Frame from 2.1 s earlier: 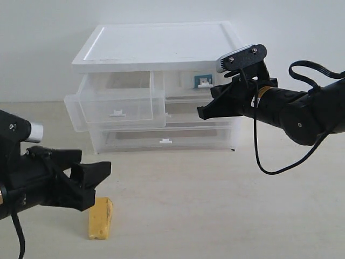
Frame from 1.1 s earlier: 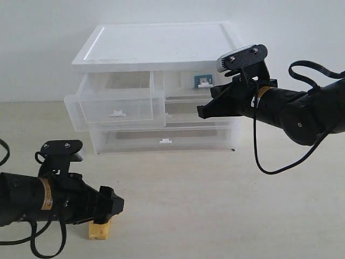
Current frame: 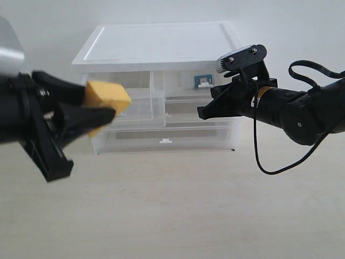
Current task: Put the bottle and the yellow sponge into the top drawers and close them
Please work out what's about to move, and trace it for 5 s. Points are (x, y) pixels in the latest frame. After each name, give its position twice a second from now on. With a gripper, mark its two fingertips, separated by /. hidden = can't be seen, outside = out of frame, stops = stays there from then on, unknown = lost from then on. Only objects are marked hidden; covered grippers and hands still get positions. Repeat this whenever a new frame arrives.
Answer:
yellow sponge: (106, 107) (102, 50) (110, 63) (118, 84) (122, 100) (122, 100) (121, 96) (123, 85) (125, 81) stops
small clear plastic drawer: (118, 100) (118, 100) (118, 100) (118, 100) (118, 100) (118, 100) (118, 96) (122, 85) (123, 80) stops
robot's left gripper: (97, 91)/(112, 111) (118, 34)/(124, 57) (116, 60)/(120, 79) (114, 61)/(120, 83) (106, 38)/(119, 64) (102, 94)/(103, 95) (115, 126)/(116, 126) (110, 95)/(111, 96) (118, 94)/(120, 95) (112, 95)/(113, 96) (65, 76)/(67, 77)
robot's right gripper: (214, 92)/(214, 92) (215, 93)/(215, 93) (215, 94)/(215, 94) (215, 94)/(215, 94) (215, 94)/(215, 94) (215, 94)/(215, 94) (215, 95)/(215, 95) (216, 95)/(216, 95) (216, 95)/(216, 95) (217, 89)/(217, 89) (264, 47)/(264, 47)

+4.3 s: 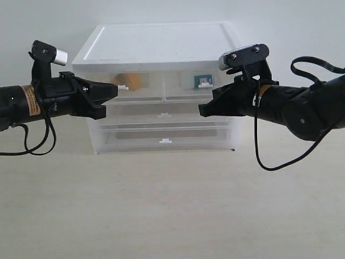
robot's left gripper: (116, 89)/(118, 90) (97, 96)/(98, 97) outside outside outside outside outside outside stops
robot's right gripper: (214, 93)/(214, 93) (232, 71)/(233, 71) outside outside outside outside outside outside outside outside outside

